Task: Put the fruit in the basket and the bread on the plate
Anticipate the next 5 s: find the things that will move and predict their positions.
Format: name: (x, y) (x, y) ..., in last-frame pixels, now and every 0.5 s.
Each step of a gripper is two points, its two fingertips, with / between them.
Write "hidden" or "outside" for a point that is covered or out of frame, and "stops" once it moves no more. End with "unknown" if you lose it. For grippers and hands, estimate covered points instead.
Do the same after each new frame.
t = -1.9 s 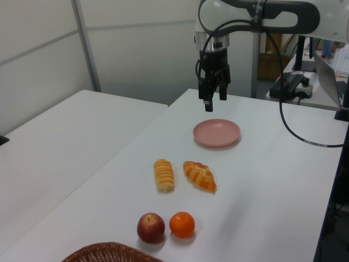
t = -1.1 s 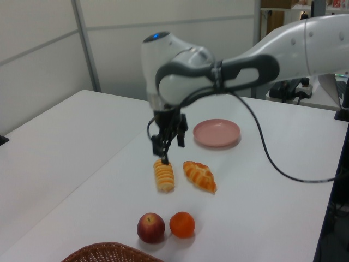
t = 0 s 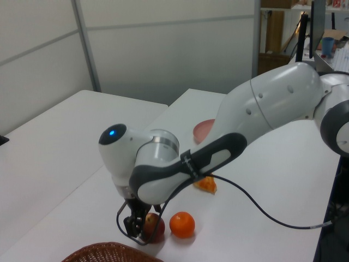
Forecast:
red apple: (151, 228) (151, 229) (145, 219) (133, 213) hidden hidden hidden hidden hidden hidden hidden
gripper: (158, 212)/(143, 236) (158, 219)/(142, 243) (154, 214)/(139, 236) (140, 196)/(121, 217) (128, 258)/outside outside (148, 195)/(121, 214) (173, 164)/(148, 173) (180, 159)/(155, 162) (177, 176)/(154, 179) (172, 176)/(156, 179)

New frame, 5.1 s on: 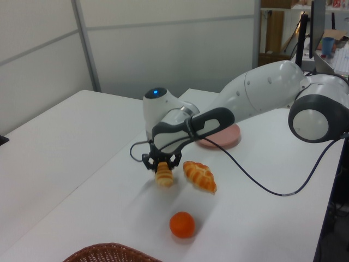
ridged bread roll: (164, 171) (190, 143) (208, 132) stops
orange: (182, 225) (182, 225) (182, 225) (182, 225) (182, 225) (182, 225) (182, 225) (182, 225) (182, 224) (183, 223) (174, 207)
gripper: (170, 173)/(157, 175) (191, 136)/(184, 135) (211, 134)/(206, 133) (217, 134)/(201, 132) (219, 130)/(198, 129) (197, 138)/(175, 143) (191, 179)/(169, 193) (190, 193)/(170, 211) (191, 218)/(173, 240) (190, 217)/(175, 235) (183, 204)/(167, 220)

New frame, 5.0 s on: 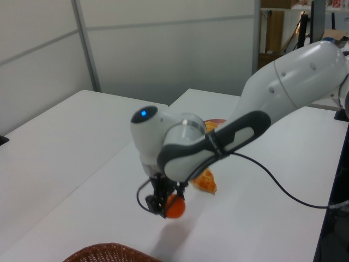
orange: (173, 206) (153, 219) (141, 252) hidden hidden hidden hidden hidden hidden hidden hidden
golden croissant: (200, 176) (200, 176) (200, 176) (200, 176) (200, 176) (200, 176) (200, 176) (200, 176) (203, 174) (206, 145) (232, 127)
gripper: (181, 201)/(164, 217) (162, 213)/(143, 230) (150, 243)/outside outside (155, 208)/(127, 226) (186, 163)/(161, 170) (201, 161)/(179, 169) (207, 166)/(187, 176) (207, 168)/(193, 176) (207, 144)/(200, 146) (235, 124)/(228, 124)

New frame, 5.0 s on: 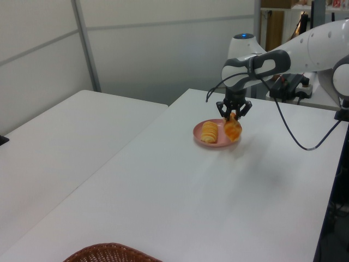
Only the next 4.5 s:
golden croissant: (232, 127) (228, 133) (224, 131) stops
gripper: (235, 124)/(228, 124) (229, 132)/(222, 132) (229, 129)/(217, 129) (233, 125)/(212, 125) (219, 124)/(197, 129) (202, 134)/(182, 145) (196, 139)/(177, 152) (198, 126)/(180, 140) (200, 125)/(182, 138) unknown

